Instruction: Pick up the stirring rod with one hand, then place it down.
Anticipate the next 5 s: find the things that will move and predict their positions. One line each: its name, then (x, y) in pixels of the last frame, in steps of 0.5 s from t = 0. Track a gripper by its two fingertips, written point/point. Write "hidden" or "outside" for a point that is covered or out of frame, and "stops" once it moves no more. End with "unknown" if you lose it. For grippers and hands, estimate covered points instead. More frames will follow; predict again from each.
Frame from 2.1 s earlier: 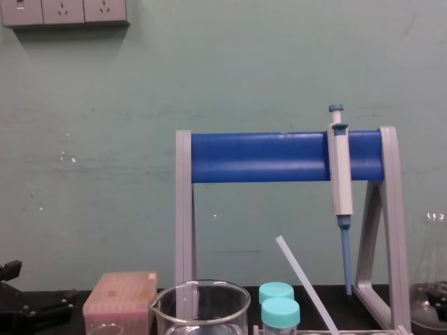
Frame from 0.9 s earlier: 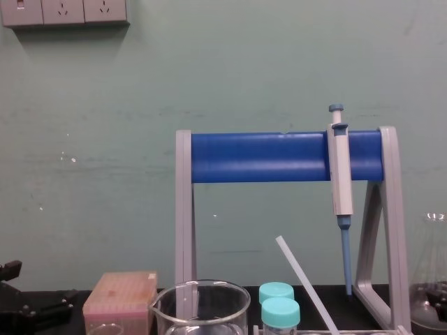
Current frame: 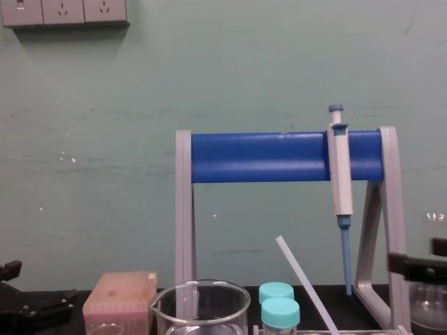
white stirring rod: (325, 317) (325, 317) (325, 317) (325, 317) (325, 317) (325, 317) (325, 317) (327, 309) (334, 275) (366, 226) (403, 177)
right gripper: (391, 263)/(434, 246) (322, 256)/(354, 237) (276, 266)/(309, 245) (263, 281)/(296, 257) (261, 283)/(292, 261) (265, 280)/(287, 262) (275, 274)/(283, 267) (280, 264)/(285, 259) (294, 219)/(299, 215) (329, 163)/(335, 160) (373, 115)/(380, 111)

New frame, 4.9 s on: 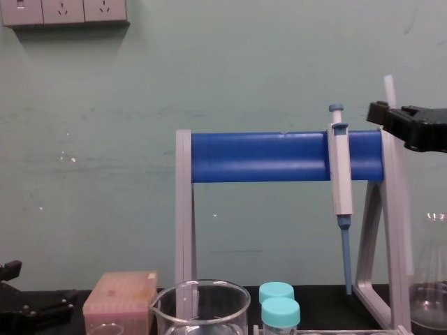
white stirring rod: (400, 176) (412, 183) (412, 186) (412, 188) (412, 190) (411, 191) (409, 191) (405, 193) (387, 198) (365, 220) (354, 245)
right gripper: (371, 113)/(377, 110) (383, 121)/(390, 117) (383, 124)/(389, 120) (382, 126)/(388, 123) (382, 128)/(388, 125) (381, 129)/(388, 125) (380, 128)/(386, 125) (375, 131)/(382, 127) (357, 132)/(363, 128) (332, 155)/(338, 151) (321, 182)/(326, 178)

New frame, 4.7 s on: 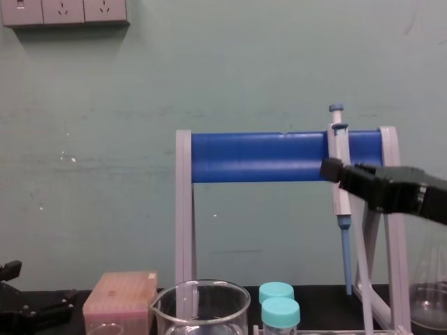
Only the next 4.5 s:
white stirring rod: (357, 234) (353, 252) (348, 271) (344, 287) (340, 293) (336, 299) (331, 307) (327, 316) stops
right gripper: (323, 170)/(329, 165) (319, 190)/(324, 186) (314, 210)/(320, 206) (310, 228)/(316, 224) (305, 236)/(315, 229) (299, 243)/(314, 234) (293, 248)/(317, 236) (302, 253)/(339, 236) (376, 263)/(416, 246) (444, 281)/(446, 264)

